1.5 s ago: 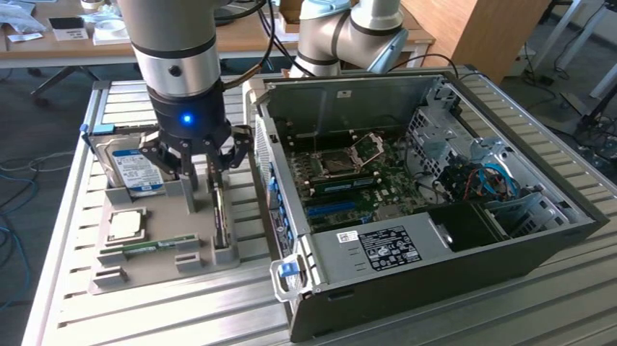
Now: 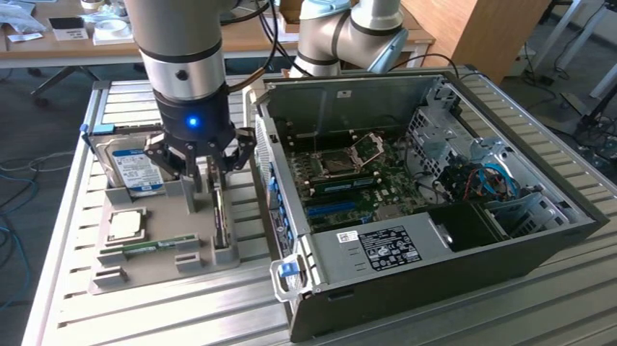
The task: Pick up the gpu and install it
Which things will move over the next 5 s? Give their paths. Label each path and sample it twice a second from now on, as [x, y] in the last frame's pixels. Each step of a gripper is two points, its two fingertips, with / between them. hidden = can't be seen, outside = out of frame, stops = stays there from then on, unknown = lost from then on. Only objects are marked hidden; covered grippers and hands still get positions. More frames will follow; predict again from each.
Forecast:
gripper: [224, 187]/[202, 189] [224, 190]/[203, 193] [226, 191]/[204, 193] [227, 194]/[205, 196] [227, 195]/[206, 198] [228, 197]/[206, 200] [228, 200]/[207, 203] [228, 202]/[207, 205] stops

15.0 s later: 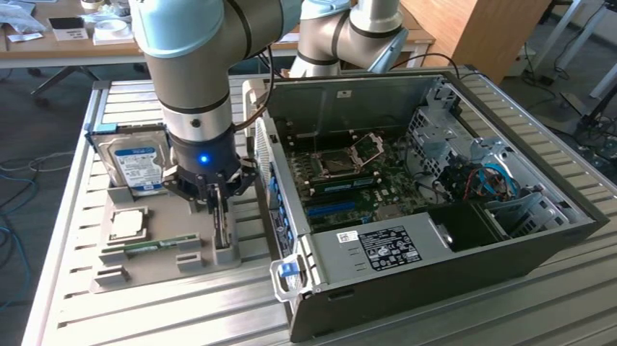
graphics card: [219, 207] [218, 205] [218, 203] [217, 200] [216, 196] [216, 192] [215, 188] [215, 188] [215, 188] [215, 185] [214, 182]
gripper: [225, 208]/[214, 210] [225, 208]/[214, 209] [224, 205]/[214, 206] [224, 201]/[213, 202] [223, 197]/[212, 198] [222, 192]/[211, 194] [222, 189]/[210, 190] stops

